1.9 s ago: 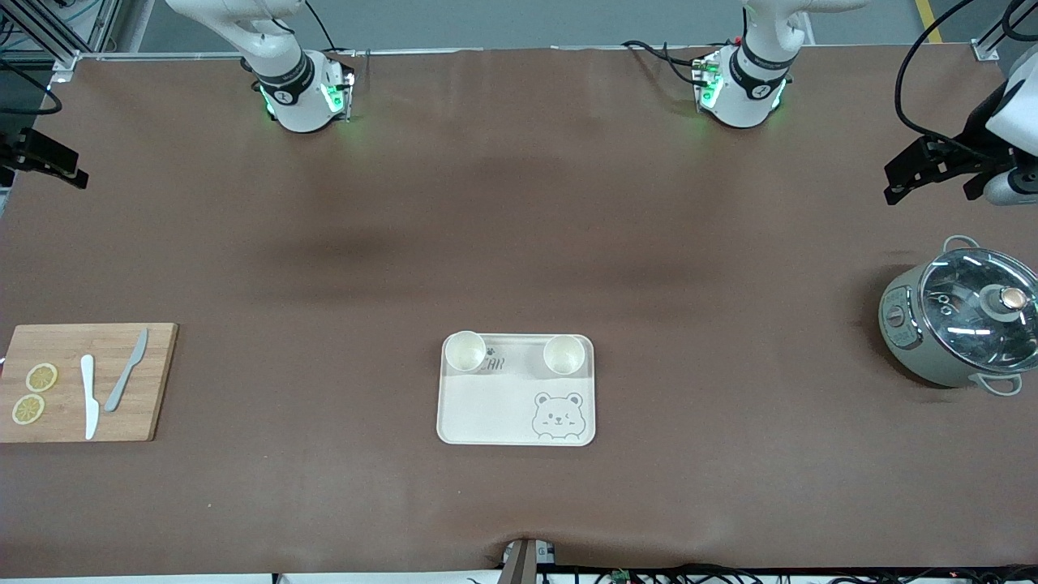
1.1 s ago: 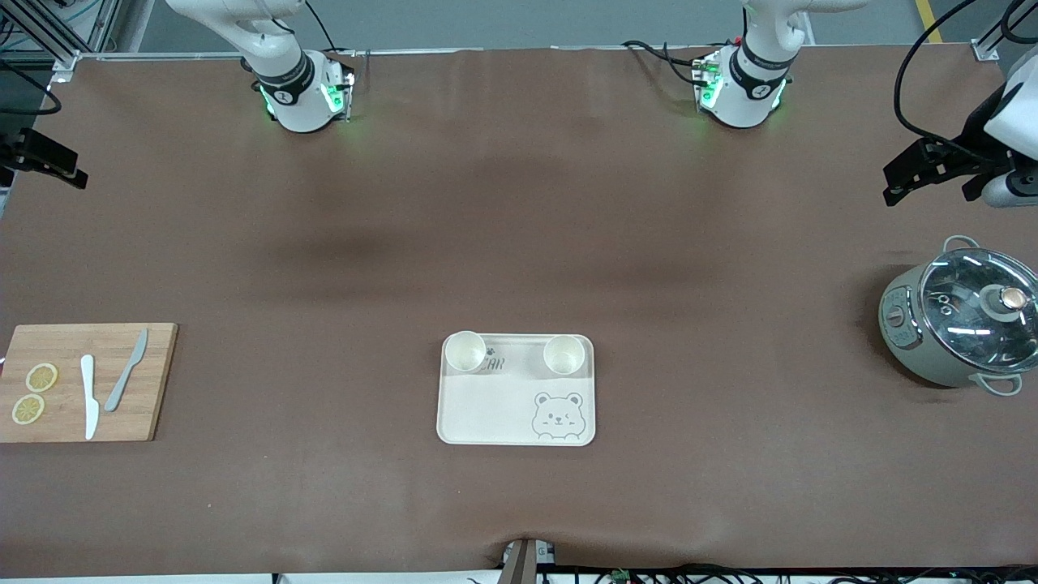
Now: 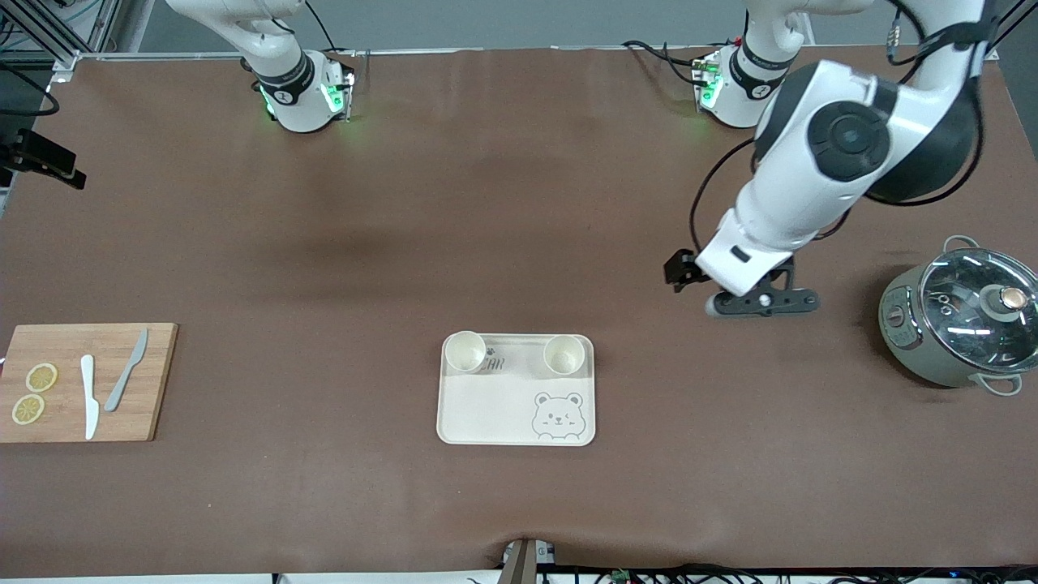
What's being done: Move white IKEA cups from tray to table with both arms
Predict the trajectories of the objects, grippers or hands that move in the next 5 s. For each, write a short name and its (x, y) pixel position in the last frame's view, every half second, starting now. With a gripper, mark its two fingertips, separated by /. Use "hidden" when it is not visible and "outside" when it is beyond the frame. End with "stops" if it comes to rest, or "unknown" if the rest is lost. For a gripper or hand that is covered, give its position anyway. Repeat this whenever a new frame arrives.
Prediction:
white cup: (563, 354) (563, 354) (563, 354) (563, 354) (581, 355) (602, 356) (649, 341) (709, 318) (767, 294) (778, 280) (769, 292)
robot's left gripper: (676, 287)/(733, 286) (603, 319)/(648, 316) (582, 340)/(618, 337) (567, 345)/(598, 343) (579, 349)/(582, 349) (593, 365)/(595, 365) (695, 333)/(697, 332) (758, 313)/(759, 312) (783, 291)/(784, 291) (801, 279)/(803, 279) (782, 294)/(783, 294)
robot's right gripper: (13, 181)/(82, 183) (16, 196)/(84, 199) (27, 208)/(93, 211) (38, 222)/(101, 225) (48, 236)/(110, 238) (76, 263)/(129, 267) (174, 306)/(220, 314) (285, 336)/(332, 341) (361, 346)/(406, 346) (398, 344)/(442, 346) (409, 346)/(452, 351)

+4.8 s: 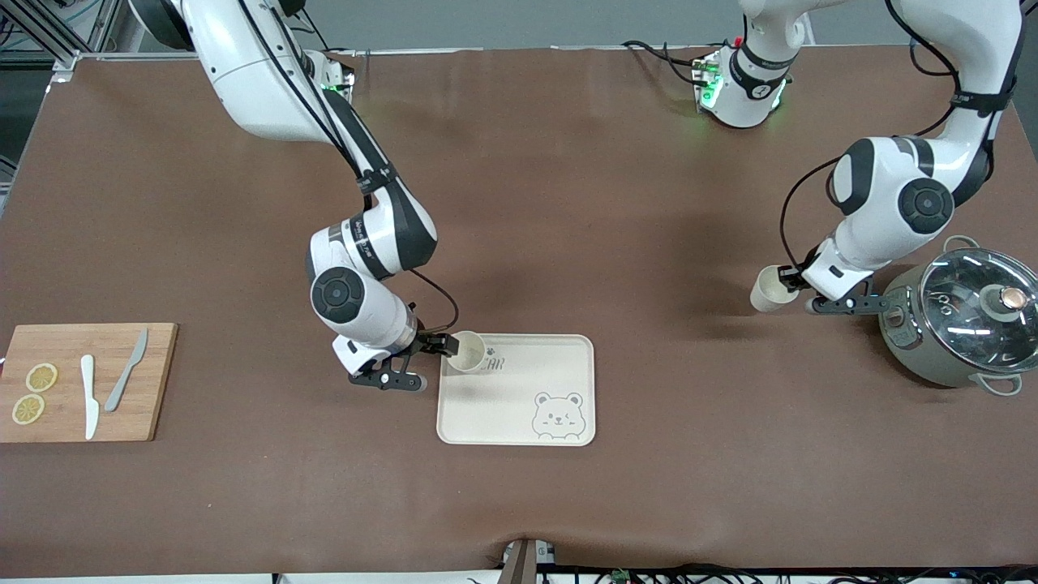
white cup: (465, 352) (465, 352) (469, 353) (472, 354) (392, 345) (291, 322) (222, 285) (218, 269) (232, 267) stops
robot's left gripper: (791, 289)/(793, 289) (775, 300)/(777, 300) (765, 302)/(791, 302) (792, 300)/(841, 301) (835, 296)/(892, 295) (860, 291)/(921, 290) (876, 283)/(939, 281) (888, 271)/(955, 268) (892, 255)/(960, 253) (897, 217)/(969, 214) (887, 189)/(962, 188)
robot's right gripper: (405, 348)/(448, 352) (420, 341)/(460, 347) (440, 342)/(456, 344) (456, 350)/(457, 350) (387, 341)/(388, 341) (265, 319)/(266, 319) (179, 277)/(180, 277) (204, 267)/(204, 267) (212, 265)/(214, 265) (204, 264)/(225, 265) (101, 310)/(150, 307)

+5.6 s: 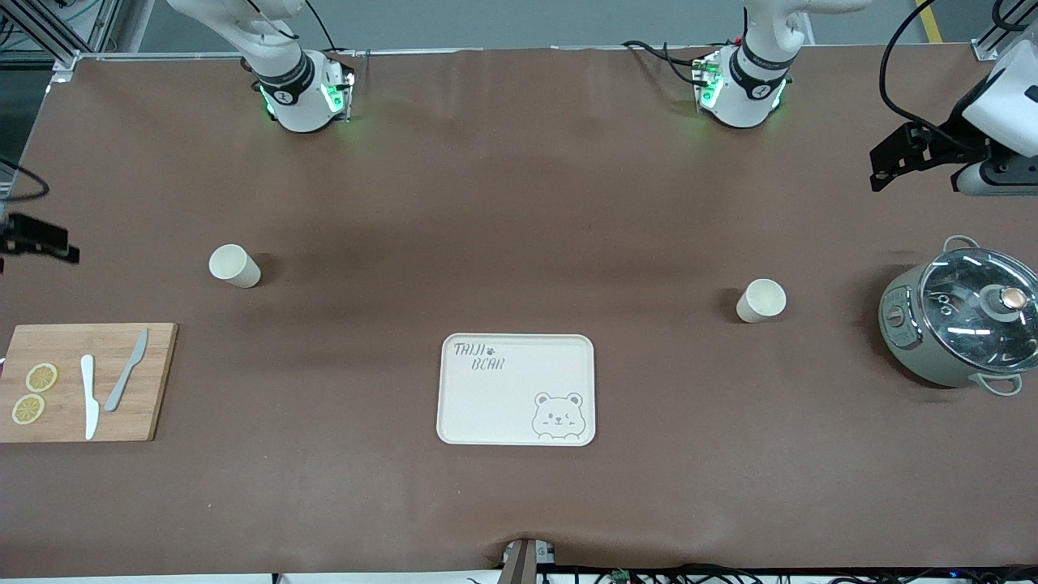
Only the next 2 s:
robot's left gripper: (876, 187)/(949, 186) (872, 190)/(945, 190) (846, 190)/(918, 189) stops
robot's right gripper: (5, 264)/(76, 255) (14, 196)/(82, 189) (20, 176)/(86, 189) (6, 168)/(72, 183) (2, 164)/(67, 180)

